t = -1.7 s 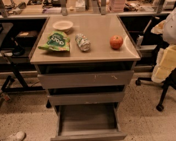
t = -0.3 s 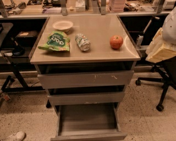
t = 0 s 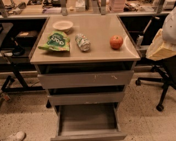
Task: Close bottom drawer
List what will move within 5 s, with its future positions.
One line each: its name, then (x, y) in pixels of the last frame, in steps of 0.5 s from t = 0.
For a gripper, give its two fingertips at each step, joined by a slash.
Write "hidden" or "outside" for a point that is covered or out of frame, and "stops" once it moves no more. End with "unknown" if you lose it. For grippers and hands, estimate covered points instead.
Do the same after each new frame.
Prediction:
robot gripper with yellow fingers: (147, 58)/(147, 55) (147, 63)/(147, 59) (144, 76)/(144, 72) (140, 92)/(139, 89) (135, 109)/(135, 106) (130, 121)/(130, 119) (121, 138)/(120, 136) (119, 140)/(119, 140) (118, 140)/(118, 140) (115, 140)/(114, 140) (111, 140)/(111, 140)

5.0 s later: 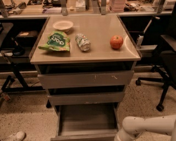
gray bottom drawer: (88, 123) (88, 123) (88, 123) (88, 123) (88, 123) (88, 123) (88, 123) (88, 123) (88, 123) (88, 119) (88, 118)
robot gripper with yellow fingers: (111, 140)/(111, 140) (110, 140)/(110, 140) (109, 140)/(108, 140) (107, 140)/(107, 140) (106, 140)/(106, 140) (106, 140)/(106, 140) (106, 140)/(106, 140) (106, 140)/(106, 140) (106, 140)/(108, 139) (106, 140)/(112, 133) (106, 140)/(112, 132)

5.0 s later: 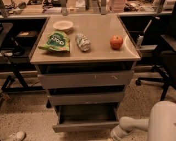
robot gripper with yellow fingers: (106, 140)/(112, 132) (106, 140)/(108, 138) (106, 140)/(106, 140) (106, 140)/(105, 139) (105, 139)/(104, 137) (104, 136)/(104, 134) (104, 133)/(103, 131) (103, 131)/(102, 129) (103, 130)/(102, 128) (103, 130)/(102, 128) (102, 133)/(105, 124)

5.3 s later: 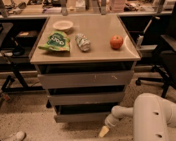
robot gripper with yellow fingers: (100, 136)/(108, 120) (101, 135)/(108, 121) (101, 133)/(105, 124) (101, 130)/(103, 125) (102, 128)/(101, 126) (101, 124)/(100, 122) (101, 121)/(100, 119) (100, 119)/(99, 117) (100, 118)/(99, 116) (100, 119)/(100, 115) (98, 121)/(102, 113)

